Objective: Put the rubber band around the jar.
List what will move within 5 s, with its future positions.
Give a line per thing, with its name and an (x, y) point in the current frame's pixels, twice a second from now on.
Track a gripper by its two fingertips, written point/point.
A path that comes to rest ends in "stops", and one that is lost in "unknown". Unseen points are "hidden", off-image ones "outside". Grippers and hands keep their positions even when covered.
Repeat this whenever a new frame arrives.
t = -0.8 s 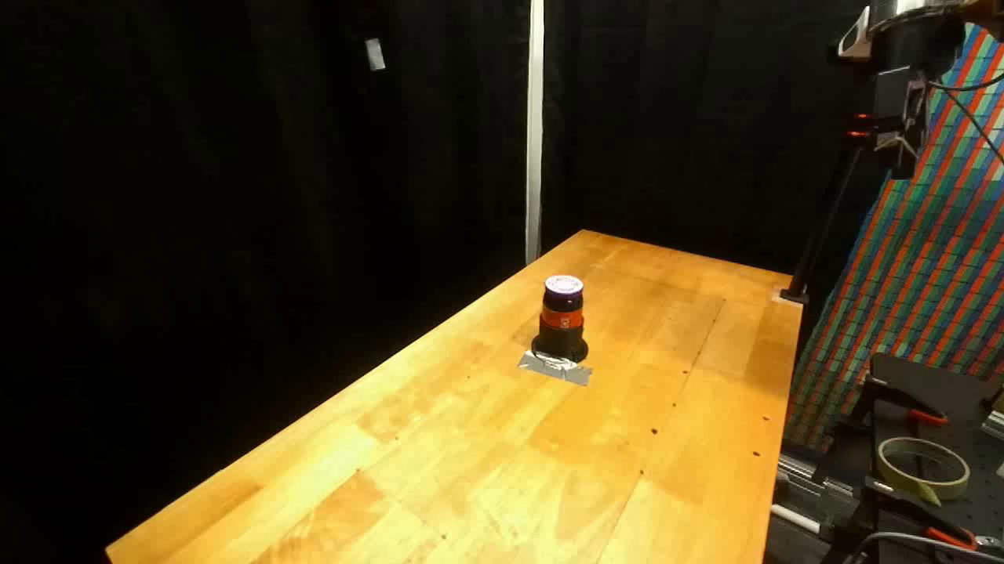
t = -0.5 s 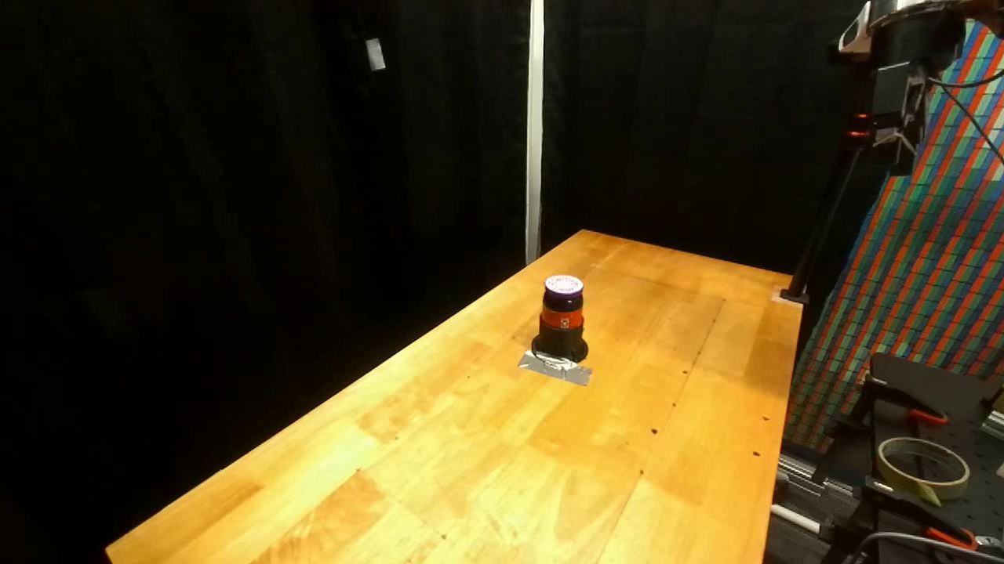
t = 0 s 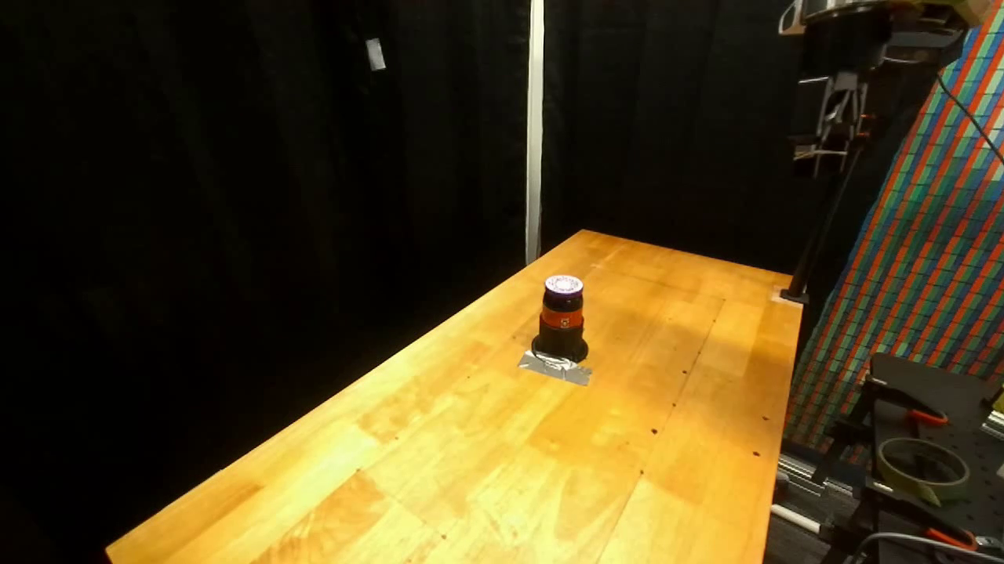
thin rubber band: (819, 154) (702, 193) (585, 233) (559, 264) (552, 277) (553, 282) (553, 284) (554, 286) (568, 295) (579, 301) (582, 303)
gripper: (832, 172)/(807, 178) (680, 190)/(646, 210) (602, 231)/(569, 252) (573, 264)/(540, 283) (565, 274)/(532, 292) (570, 285)/(537, 303) (573, 288)/(541, 306) (568, 283)/(535, 299) (588, 298)/(558, 317) (616, 301)/(591, 319) (615, 314)/(606, 321)

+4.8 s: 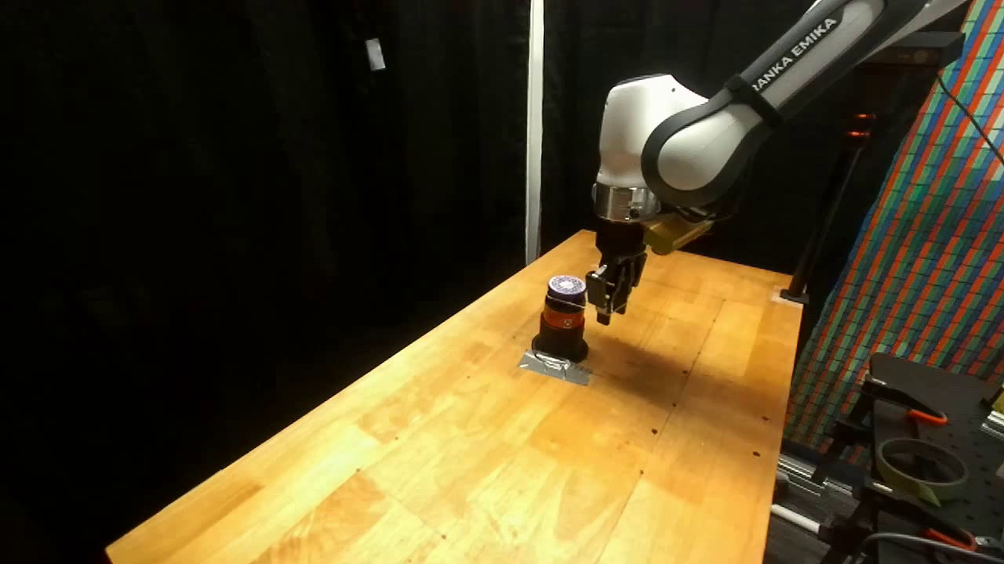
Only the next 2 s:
gripper: (619, 311)/(604, 323) (613, 317)/(612, 318) (606, 307)/(604, 308) (602, 301)/(599, 302) (596, 290)/(595, 291)

